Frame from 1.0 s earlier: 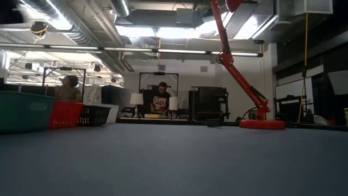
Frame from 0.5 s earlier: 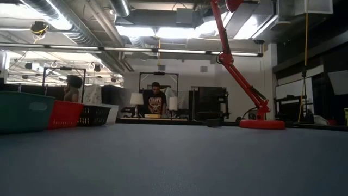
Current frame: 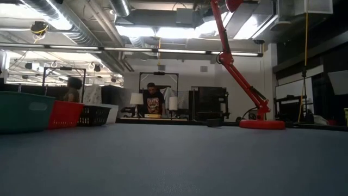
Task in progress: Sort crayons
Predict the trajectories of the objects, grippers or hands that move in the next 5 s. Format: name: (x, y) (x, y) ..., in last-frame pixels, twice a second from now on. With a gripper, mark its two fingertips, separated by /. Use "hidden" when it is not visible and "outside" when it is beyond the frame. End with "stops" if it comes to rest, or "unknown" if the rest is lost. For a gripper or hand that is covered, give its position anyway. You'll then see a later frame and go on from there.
robot's left gripper: outside (84, 12)/(84, 12) (82, 22)/(81, 22) (86, 32)/(86, 32) (90, 44)/(90, 44) (92, 48)/(92, 48) stops
robot's right gripper: outside outside (273, 5)/(273, 5) (282, 27)/(281, 27) (279, 39)/(279, 39) (278, 49)/(278, 49) (278, 49)/(278, 49) (284, 46)/(284, 46) (270, 60)/(270, 60) stops

